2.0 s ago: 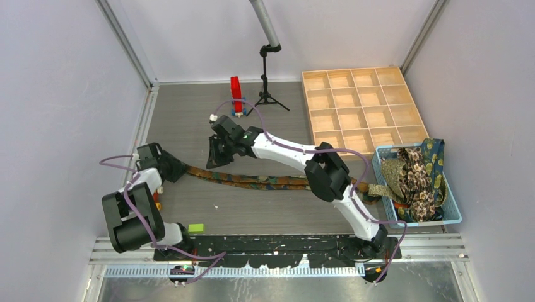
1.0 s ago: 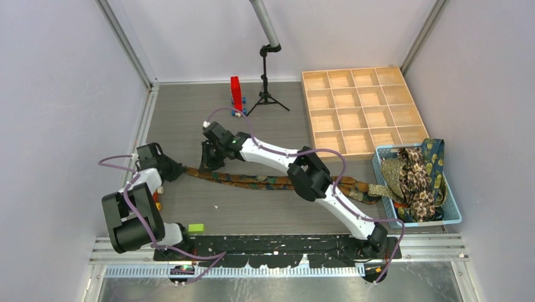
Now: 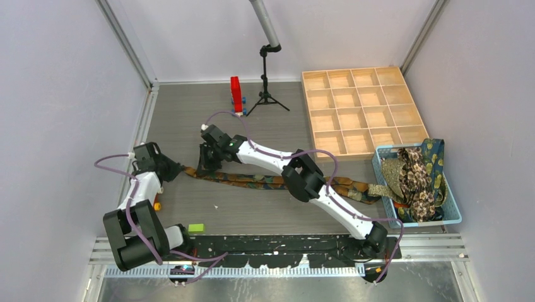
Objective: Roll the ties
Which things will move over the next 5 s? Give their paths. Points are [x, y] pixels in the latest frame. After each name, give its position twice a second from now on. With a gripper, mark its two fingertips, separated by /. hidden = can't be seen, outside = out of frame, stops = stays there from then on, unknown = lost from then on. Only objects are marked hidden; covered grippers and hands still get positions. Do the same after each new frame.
robot's left gripper: [181, 169]/[182, 168] [178, 171]/[179, 169] [181, 169]/[182, 168] [190, 170]/[191, 169] [198, 171]/[199, 170] [203, 173]/[208, 169] [207, 173]/[208, 171] [211, 173]/[213, 172] [216, 175]/[218, 173] [214, 174]/[216, 172] [212, 176]/[214, 175]
robot's right gripper: [198, 175]/[198, 175] [196, 175]/[196, 175] [196, 175]/[197, 175] [214, 167]/[214, 167] [231, 166]/[231, 166] [233, 165]/[233, 165] [223, 157]/[223, 157] [216, 161]/[216, 161] [212, 164]/[213, 164] [213, 168]/[213, 168] [214, 173]/[214, 173]

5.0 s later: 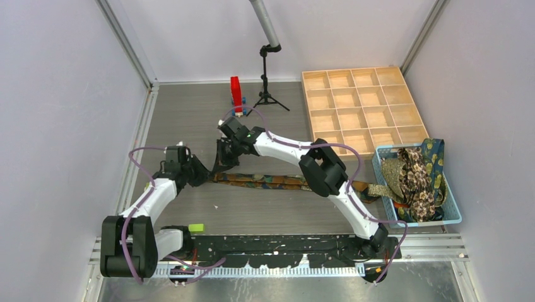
robot's left gripper: [212, 176]/[214, 175] [209, 171]/[212, 169] [204, 173]/[206, 171] [202, 176]/[204, 174] [200, 175]/[202, 173] [201, 175]/[202, 173] [200, 174]/[202, 173] [200, 174]/[202, 173] [200, 174]/[202, 172] [194, 174]/[200, 168] [192, 173]/[198, 167]

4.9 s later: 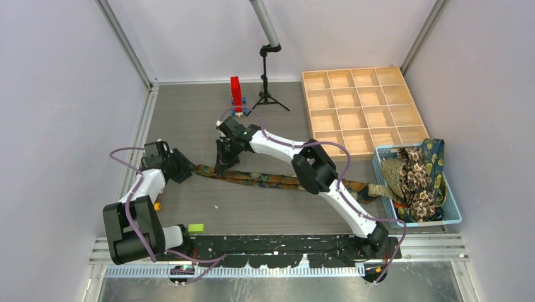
robot's right gripper: [217, 171]/[217, 171] [217, 172]/[217, 172] [216, 172]/[216, 172] [215, 170]/[218, 170] [215, 168]/[219, 168] [209, 175]/[211, 175] [211, 178]/[213, 178] [208, 176]/[210, 176] [206, 175]/[207, 175] [211, 176]/[213, 176] [209, 180]/[211, 180]

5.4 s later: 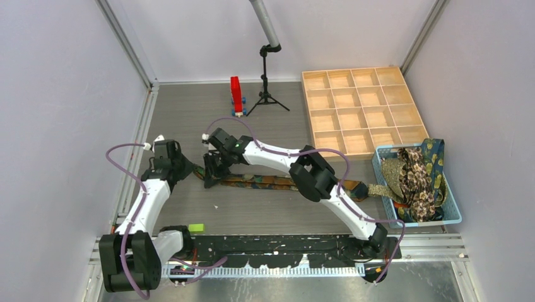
robot's left gripper: [192, 168]/[194, 166] [192, 166]/[194, 164] [193, 166]/[195, 165] [192, 167]/[194, 165] [192, 167]/[194, 165] [192, 168]/[194, 166] [192, 165]/[194, 163] [197, 161]/[200, 160] [206, 166]/[208, 165] [210, 169]/[212, 168] [210, 173]/[217, 170]
robot's right gripper: [206, 187]/[208, 186] [207, 179]/[209, 179] [211, 182]/[213, 181] [212, 177]/[214, 177] [205, 172]/[207, 172] [205, 174]/[206, 174] [202, 174]/[203, 174] [201, 172]/[202, 172] [206, 175]/[207, 175] [216, 169]/[217, 169] [222, 155]/[223, 155]

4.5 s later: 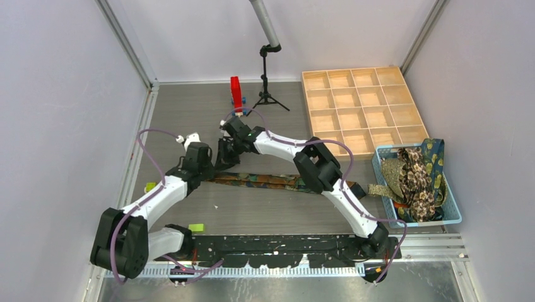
robot's left gripper: [209, 169]/[212, 168] [210, 173]/[217, 170] [204, 170]/[217, 165] [199, 184]/[204, 182] [202, 195]/[205, 194] [202, 188]/[204, 186] [201, 183]/[203, 182] [202, 182]/[204, 180] stops
robot's right gripper: [215, 170]/[216, 170] [222, 155]/[222, 155] [221, 157]/[222, 157] [209, 161]/[213, 161] [209, 170]/[213, 169] [213, 173]/[216, 173] [215, 179]/[217, 178] [215, 179]/[217, 179] [211, 176]/[213, 176] [207, 168]/[211, 168] [206, 167]/[207, 167]

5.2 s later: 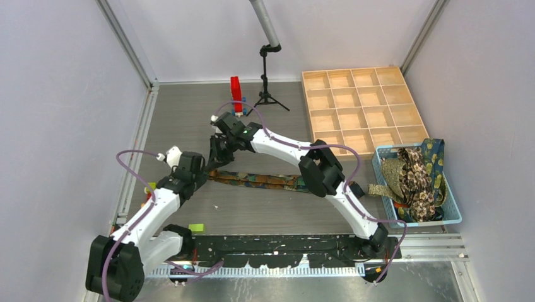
orange and green patterned tie: [282, 182] [281, 182] [280, 182] [280, 182] [280, 182] [279, 182] [276, 182] [273, 182] stops
robot's left gripper: [198, 179]/[200, 177] [187, 177]/[193, 173] [185, 177]/[198, 169] [191, 173]/[203, 164] [198, 173]/[207, 165] [203, 171]/[207, 168] [200, 168]/[203, 166] [196, 167]/[199, 165] stops
robot's right gripper: [208, 169]/[209, 169] [213, 173]/[214, 173] [216, 173]/[217, 173] [218, 174]/[218, 174] [218, 175]/[219, 175] [218, 175]/[219, 175] [215, 175]/[215, 175] [209, 175]/[209, 175] [214, 177]/[215, 177] [205, 173]/[206, 173] [203, 176]/[204, 176]

